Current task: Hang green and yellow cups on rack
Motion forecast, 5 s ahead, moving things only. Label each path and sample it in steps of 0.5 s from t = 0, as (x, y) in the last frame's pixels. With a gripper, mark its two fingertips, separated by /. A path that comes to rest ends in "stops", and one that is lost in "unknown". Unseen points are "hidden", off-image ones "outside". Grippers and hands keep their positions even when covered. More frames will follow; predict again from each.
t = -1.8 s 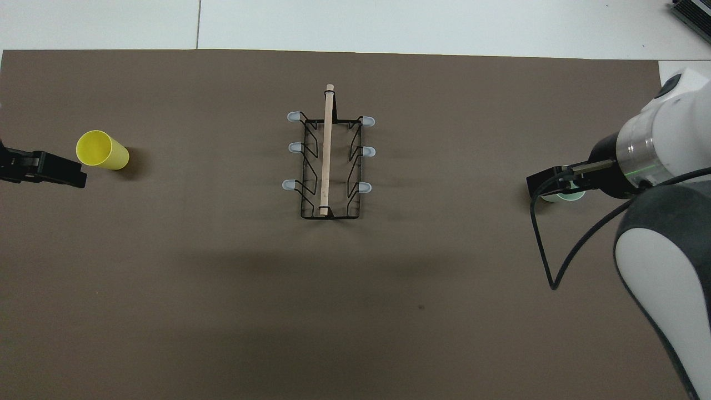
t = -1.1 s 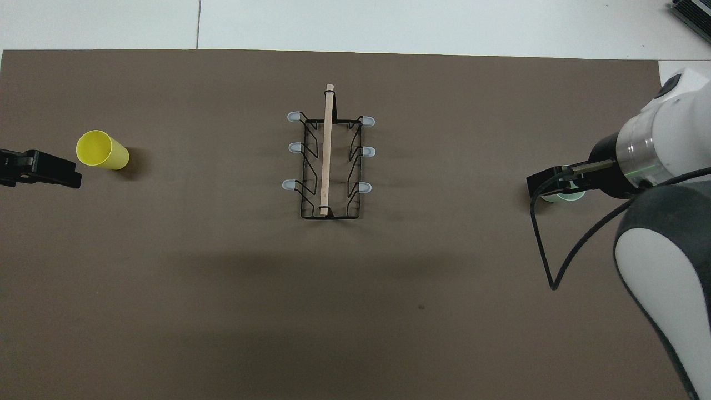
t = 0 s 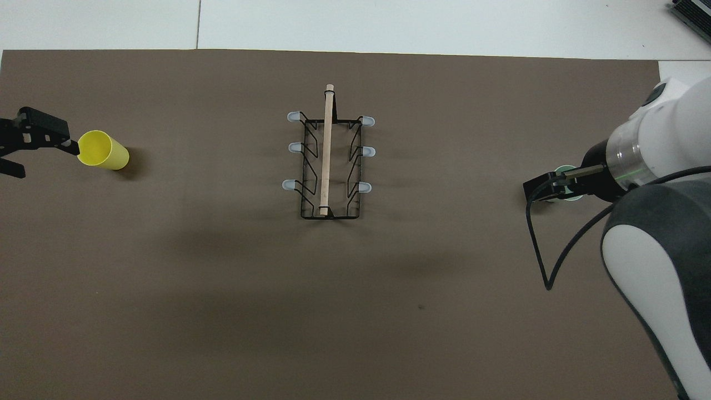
yellow cup: (102, 150) (102, 150) (102, 150) (102, 150) (102, 150) (102, 150) (102, 150) (103, 151) (103, 151) (103, 151) (116, 137)
robot's left gripper: (72, 149)/(21, 171) (58, 133)/(16, 164) (49, 113)/(14, 148) (74, 119)/(25, 143) (64, 131)/(29, 164) (76, 115)/(61, 154) (80, 115)/(79, 154) (93, 133)/(99, 170) (102, 142)/(116, 176) (104, 141)/(120, 173) (122, 130)/(135, 154)
robot's right gripper: (587, 188)/(532, 196) (578, 177)/(527, 191) (551, 176)/(512, 203) (555, 168)/(533, 208) (553, 170)/(539, 213) (542, 165)/(536, 207) (519, 171)/(524, 209) (538, 173)/(543, 212) (543, 173)/(550, 210) (546, 170)/(556, 207) (550, 173)/(560, 210)

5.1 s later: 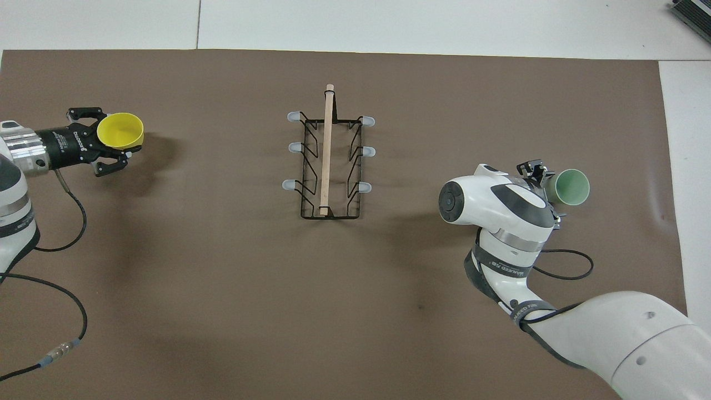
yellow cup: (120, 131) (124, 116) (143, 120) (185, 130) (217, 141) (224, 146) (227, 147) (239, 151) (255, 158) (278, 170) (281, 178)
pale green cup: (567, 188) (568, 184) (570, 183) (570, 183) (572, 185) (576, 186) (568, 184) (560, 182) hidden (490, 143) (465, 131)
robot's left gripper: (125, 120)/(138, 145) (129, 98)/(138, 130) (146, 99)/(147, 134) (177, 104)/(170, 139) (214, 112)/(198, 144) (225, 123)/(203, 152) (244, 134)/(220, 161) (247, 135)/(223, 161) (271, 143)/(247, 166) (289, 154)/(265, 176) (294, 161)/(265, 186)
robot's right gripper: (552, 174)/(562, 212) (559, 169)/(570, 207) (567, 166)/(571, 205) (565, 165)/(568, 204) (569, 167)/(571, 205) (575, 173)/(576, 201) (565, 167)/(561, 197) (553, 165)/(543, 195) (534, 149)/(516, 179) (509, 136)/(485, 166) (473, 121)/(455, 154)

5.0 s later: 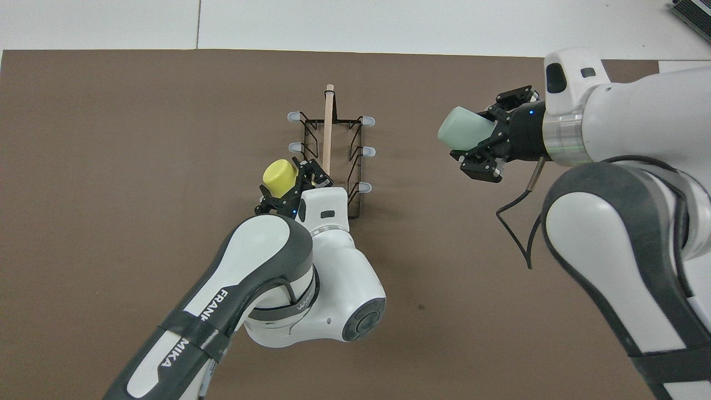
yellow cup: (281, 178) (292, 184) stops
pale green cup: (465, 131) (457, 146) (442, 153) (415, 156) (381, 155) (358, 167) (357, 178) (356, 185) (359, 188) stops
robot's left gripper: (294, 161)/(265, 186) (300, 159)/(264, 189) (251, 136)/(208, 164) (201, 112)/(152, 133) (122, 106)/(66, 120) (73, 121)/(16, 128) (48, 143)/outside (49, 165)/outside (74, 180)/(15, 174) (78, 183)/(19, 175) (72, 184)/(13, 177)
robot's right gripper: (473, 121)/(455, 154) (454, 135)/(442, 170) (450, 146)/(437, 182) (400, 145)/(382, 176) (383, 136)/(363, 165) (360, 150)/(340, 175) (356, 166)/(336, 190) (358, 173)/(339, 196) (365, 171)/(339, 202) (373, 164)/(342, 196) (385, 157)/(348, 191)

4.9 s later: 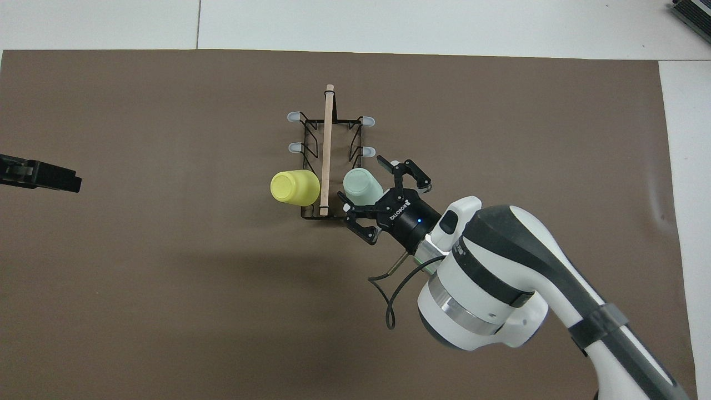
robot's left gripper: (73, 184)/(14, 177) (76, 184)/(16, 179) (79, 195)/(19, 188) (81, 196)/(21, 191) stops
robot's right gripper: (378, 159)/(343, 192) (410, 129)/(377, 172) (429, 103)/(406, 152) (471, 130)/(469, 183) (509, 173)/(509, 222) (529, 185)/(510, 224) (539, 189)/(500, 210) (556, 191)/(513, 199) (587, 184)/(541, 184) (626, 190)/(573, 191) (634, 194)/(581, 193)

